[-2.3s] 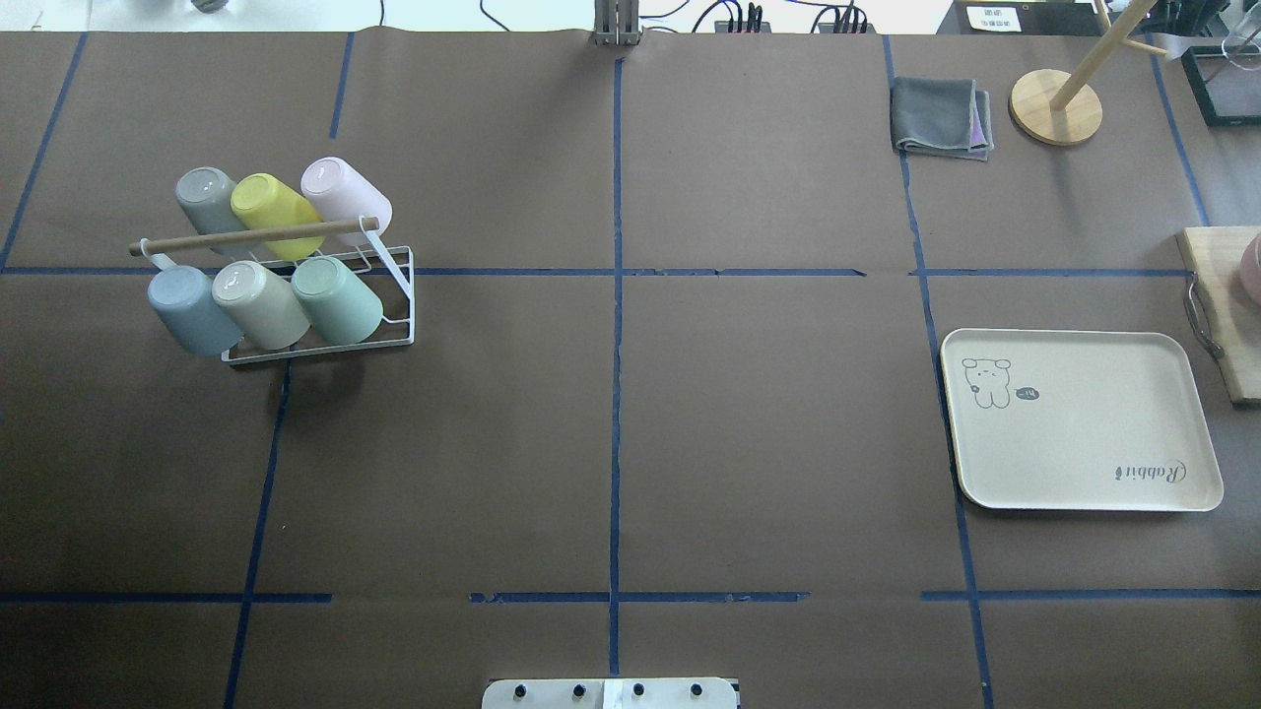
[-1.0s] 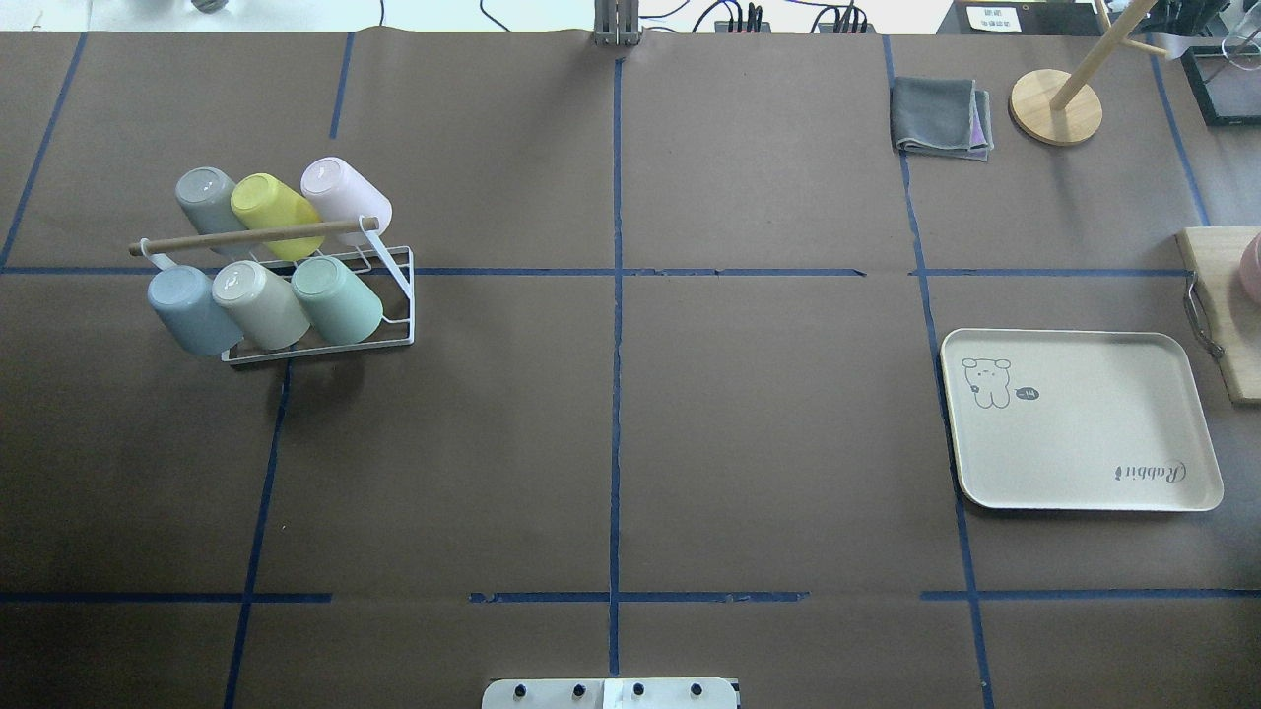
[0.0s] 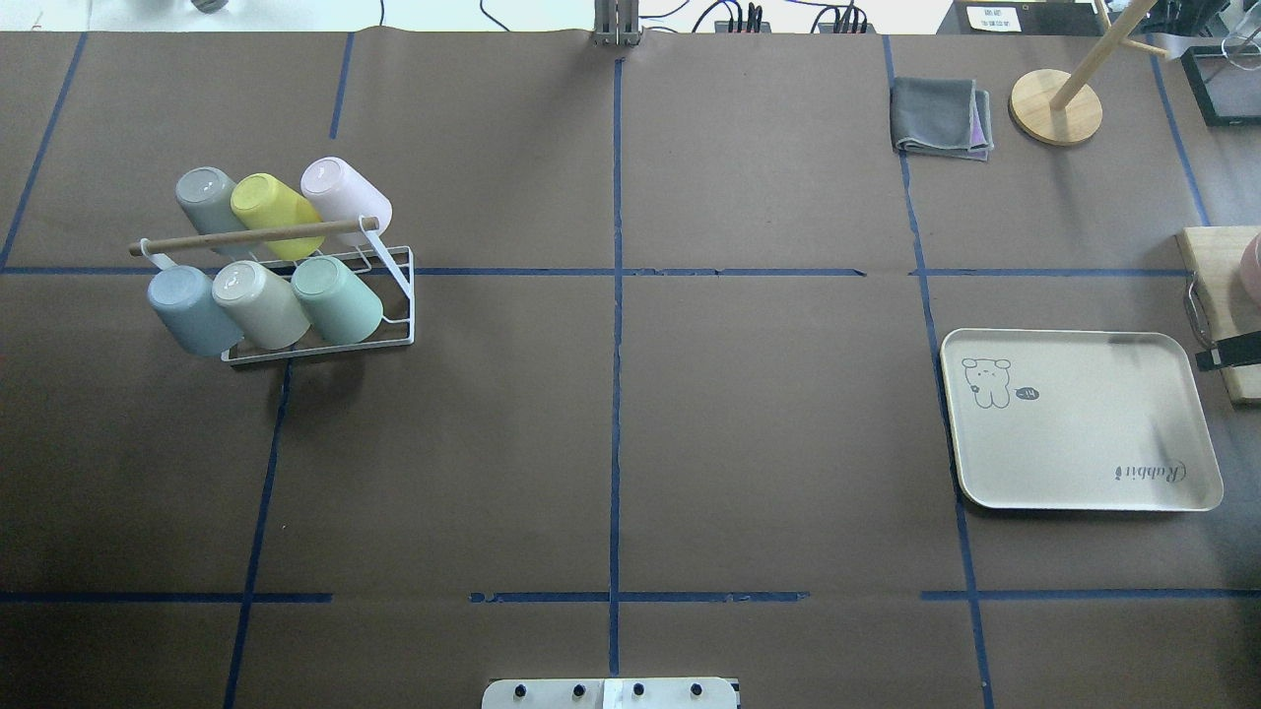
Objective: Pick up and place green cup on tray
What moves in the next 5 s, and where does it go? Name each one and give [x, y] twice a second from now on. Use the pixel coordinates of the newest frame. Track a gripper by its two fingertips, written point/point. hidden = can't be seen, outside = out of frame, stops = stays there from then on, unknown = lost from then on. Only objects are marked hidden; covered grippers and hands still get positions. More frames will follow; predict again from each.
cream rabbit tray: [1080, 420] [1080, 420] [1080, 420] [1080, 420] [1062, 431] [1011, 389] [903, 344] [746, 336] [701, 373] [657, 410] [619, 441]
robot's right gripper: [1189, 371]/[1246, 370] [1170, 411]/[1216, 408] [1177, 430]/[1207, 427] [1181, 435]/[1197, 434] [1176, 429]/[1180, 429] [1120, 366]/[1124, 366] [992, 312]/[996, 313] [832, 364]/[835, 365] [757, 436]/[761, 437] [744, 459]/[748, 459] [747, 449]/[752, 449]

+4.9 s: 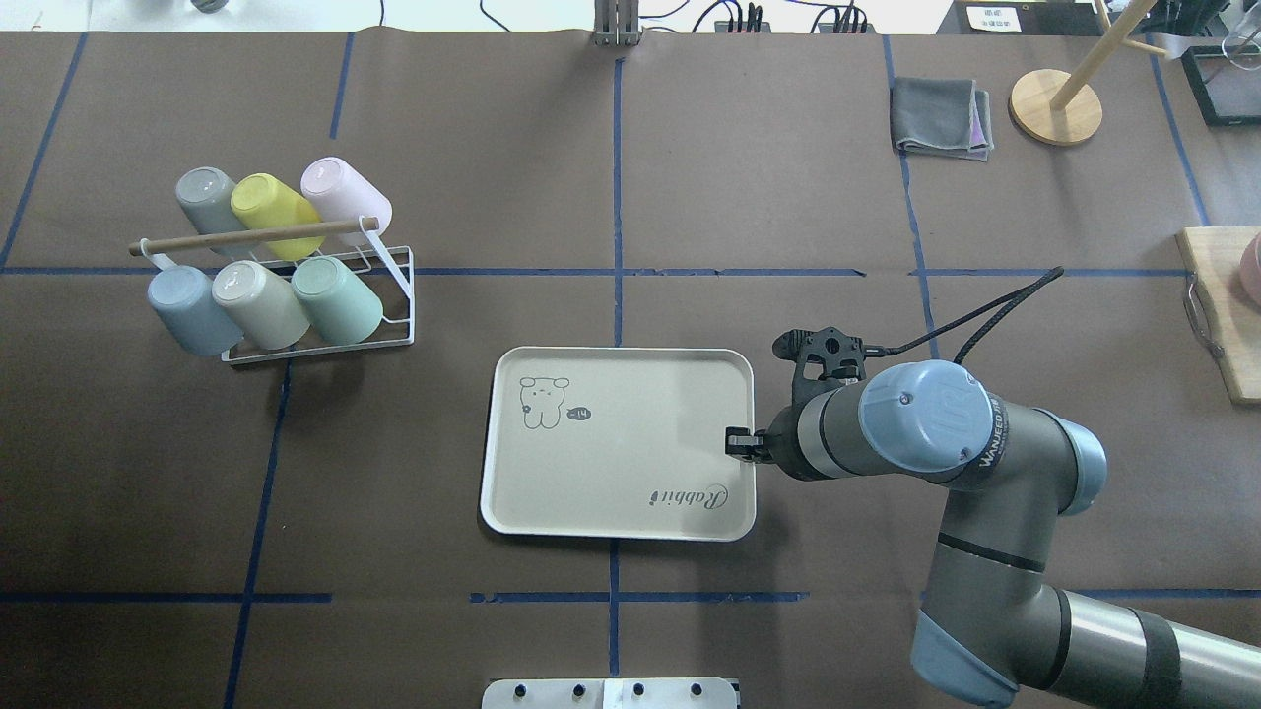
robot's left gripper: outside outside outside outside outside outside outside [89, 55]/[140, 129] [166, 60]/[190, 155] [230, 89]/[234, 188] [296, 137]/[263, 225]
robot's right gripper: [747, 450]/[751, 451] [771, 387]/[821, 393] [945, 292]/[1021, 277] [1223, 311]/outside outside outside outside stops

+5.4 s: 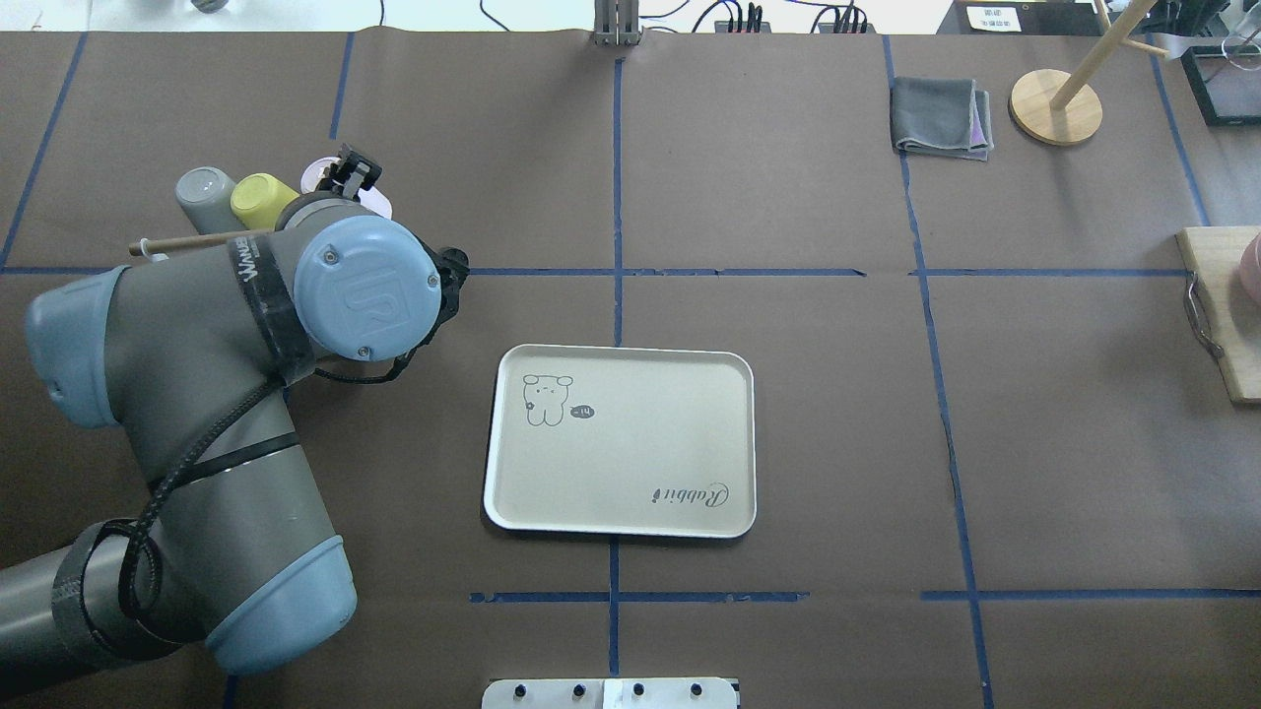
green cup: hidden hidden [337, 299] [337, 299] [337, 299] [337, 299] [337, 299] [333, 301] [328, 298] [323, 288] [297, 262]
robot's left gripper: [331, 179]/[286, 258] [348, 217]/[289, 284] [353, 253]/[289, 314] [354, 264]/[290, 321] [357, 270]/[296, 325] [358, 276]/[301, 331] [357, 277]/[303, 334] [355, 278]/[305, 335] [349, 278]/[312, 324] [343, 262]/[305, 310] [321, 239]/[281, 288]

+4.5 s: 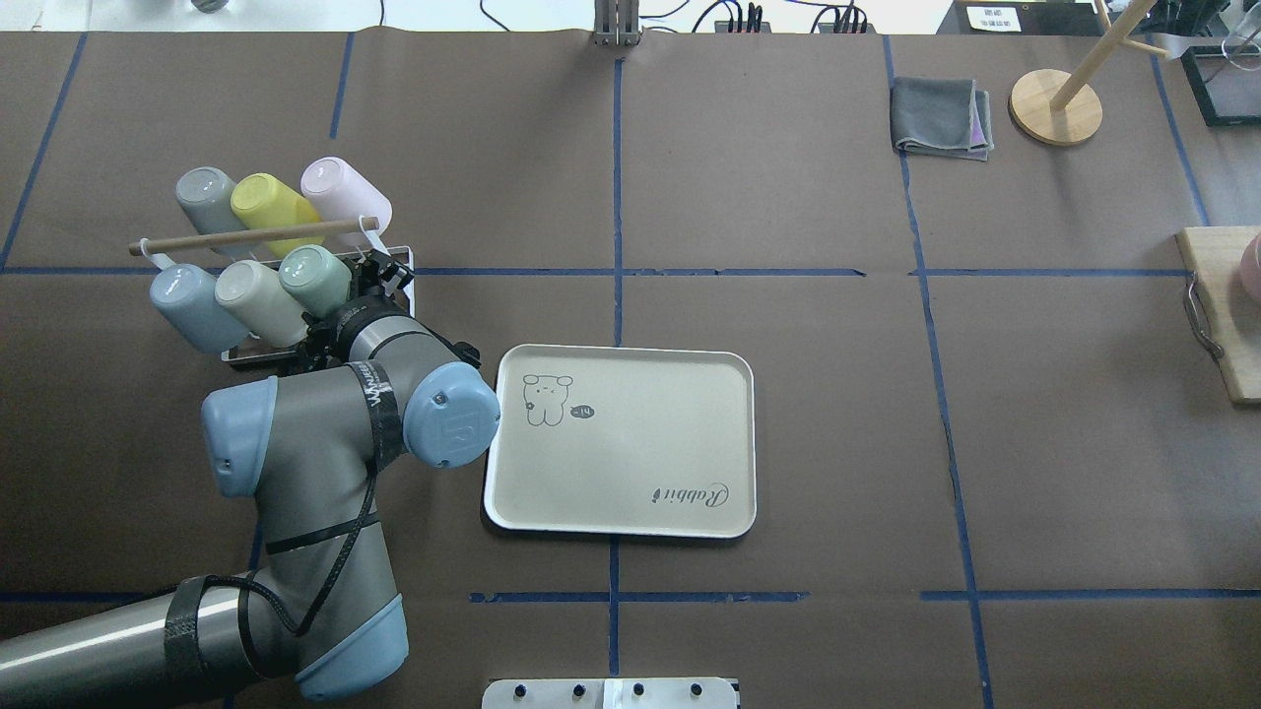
green cup: [323, 288] [297, 261] [254, 231] [274, 230] hidden hidden [553, 295] [570, 338] [594, 381] [612, 395] [610, 398]
robot's left gripper: [342, 262]/[305, 310] [321, 238]/[281, 288] [291, 217]/[247, 271] [289, 199]/[273, 272] [355, 212]/[384, 285] [451, 245]/[498, 303] [534, 272]/[581, 316] [554, 309]/[597, 350] [585, 365]/[625, 407] [604, 375]/[644, 419] [599, 372]/[641, 418]

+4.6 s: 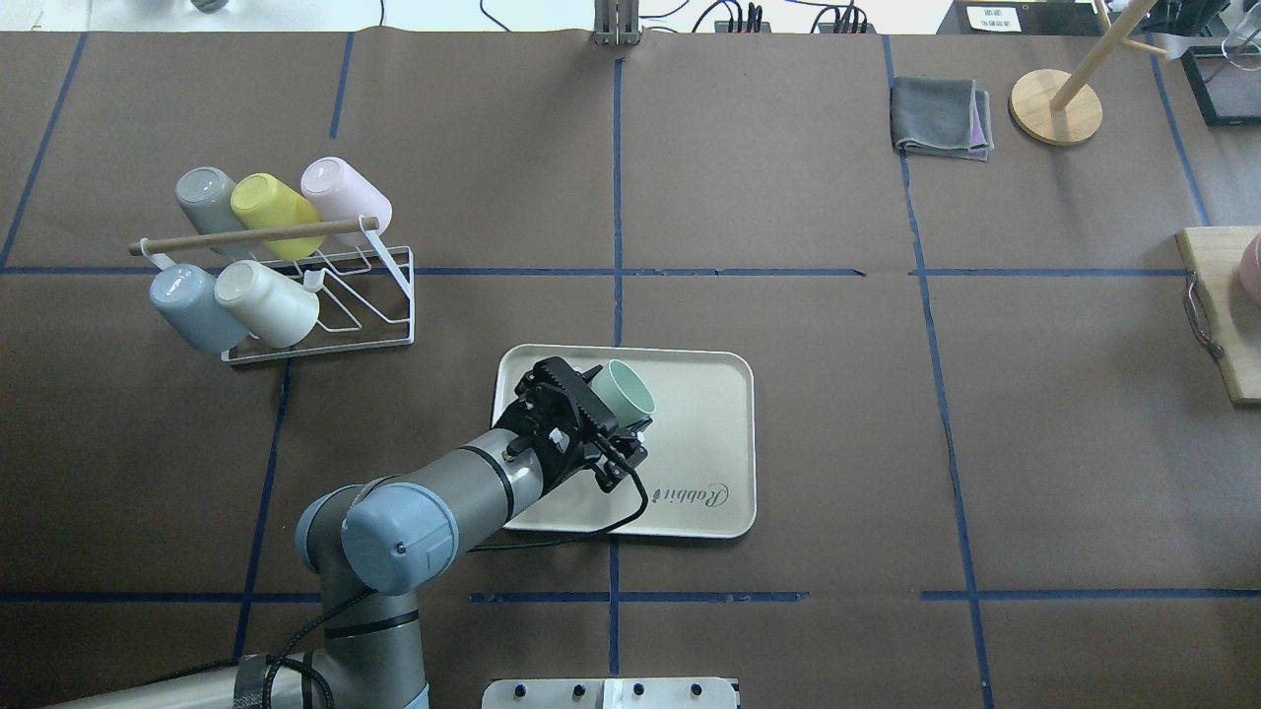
robot's left gripper: [602, 374]/[643, 420] [596, 372]/[639, 418] [586, 374]/[628, 421] [585, 375]/[630, 423] [585, 375]/[630, 424] [587, 378]/[632, 427] [591, 380]/[637, 431] [591, 381]/[639, 435] [605, 352]/[658, 417] [588, 324]/[641, 395] [451, 289]/[505, 362]

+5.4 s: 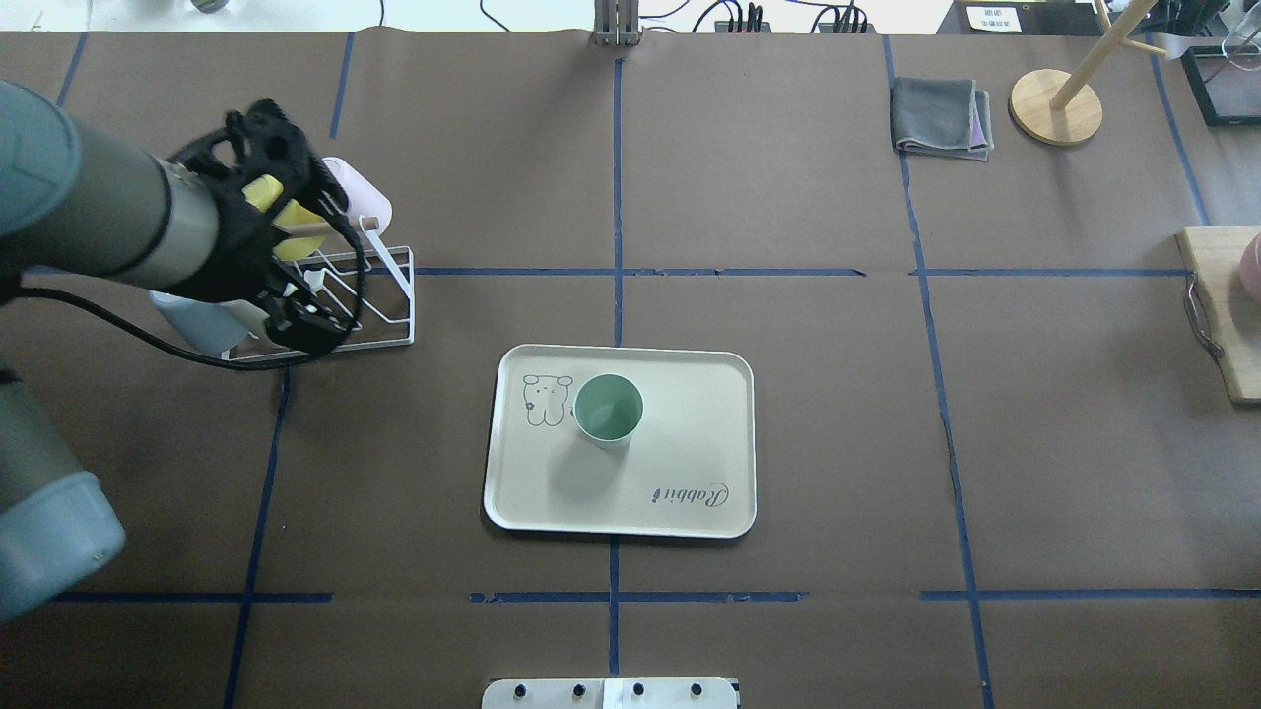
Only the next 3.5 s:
robot's left gripper: [287, 243]/[343, 320] outside/[54, 257] outside outside outside outside outside outside

